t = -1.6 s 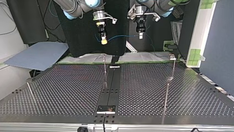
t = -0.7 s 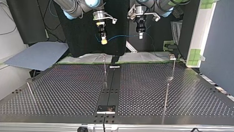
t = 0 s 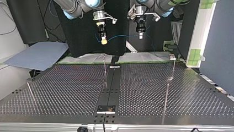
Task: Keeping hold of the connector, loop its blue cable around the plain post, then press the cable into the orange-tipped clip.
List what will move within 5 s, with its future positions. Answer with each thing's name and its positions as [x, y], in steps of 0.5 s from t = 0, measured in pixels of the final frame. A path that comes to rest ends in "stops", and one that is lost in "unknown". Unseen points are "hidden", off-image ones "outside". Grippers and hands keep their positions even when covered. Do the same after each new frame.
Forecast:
blue cable: [135, 36] [135, 36] [135, 36] [135, 36] [136, 31] [136, 31] [136, 31] [138, 34] [138, 39] [137, 48] [135, 57]
small cable connector: [107, 41] [107, 41] [107, 41] [107, 41] [110, 36] [110, 36] [110, 36] [112, 39] [112, 43] [108, 54] [101, 62]
robot's left gripper: [141, 38] [141, 38] [141, 38] [141, 38] [142, 33] [142, 33] [142, 33] [145, 37] [150, 40] [153, 49] [159, 55]
robot's right gripper: [105, 42] [105, 42] [105, 42] [105, 42] [108, 38] [108, 37] [108, 37] [110, 41] [111, 43] [106, 55] [97, 65]

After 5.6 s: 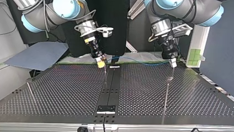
blue cable: [144, 63] [148, 73] [151, 84] [154, 88] [153, 89] [154, 89] [155, 89] [153, 91] [152, 93] [152, 91] [152, 90]
small cable connector: [105, 62] [105, 69] [105, 76] [106, 77] [107, 78] [108, 77] [108, 77] [105, 80] [103, 81] [106, 75] [109, 69]
robot's left gripper: [174, 66] [180, 78] [184, 93] [191, 102] [190, 102] [185, 102] [190, 104] [185, 101] [183, 101] [180, 99] [176, 98]
robot's right gripper: [102, 63] [103, 72] [102, 77] [103, 79] [104, 79] [107, 78] [107, 77] [103, 80] [100, 83] [103, 76] [109, 69]

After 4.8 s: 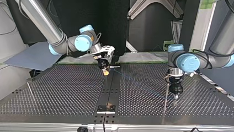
blue cable: [152, 90] [152, 89] [152, 88] [151, 86] [150, 85] [150, 83] [148, 81] [147, 80] stops
small cable connector: [108, 70] [111, 66] [113, 62] [114, 57] [113, 52] [112, 48] [107, 42] [106, 39] [105, 38] [103, 38] [101, 40]
robot's left gripper: [177, 98] [175, 97] [173, 95] [173, 95] [172, 95] stops
robot's right gripper: [107, 71] [111, 66] [113, 63] [114, 58] [114, 53] [112, 48] [107, 42] [105, 40] [104, 38] [102, 38] [101, 41]

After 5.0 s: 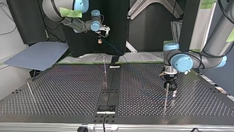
small cable connector: [101, 40] [99, 42] [97, 42] [94, 44] [87, 47] [86, 47] [89, 45] stops
robot's left gripper: [171, 94] [171, 94] [170, 94] [170, 94] [170, 94] [169, 94] [169, 93] [169, 93] [169, 93] [170, 89] [174, 88]
robot's right gripper: [101, 41] [99, 43] [97, 42] [93, 44] [84, 49] [84, 47] [88, 46] stops

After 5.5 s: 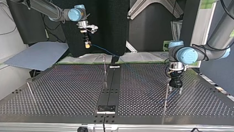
robot's left gripper: [177, 92] [182, 94] [176, 91] [176, 87] [176, 83] [177, 76] [191, 83] [203, 89] [191, 91] [169, 82] [165, 70]

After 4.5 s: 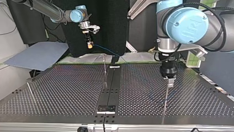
robot's left gripper: [169, 82] [165, 70] [178, 66] [183, 64] [192, 67] [192, 67] [192, 67] [190, 67] [178, 76] [159, 80] [149, 82]

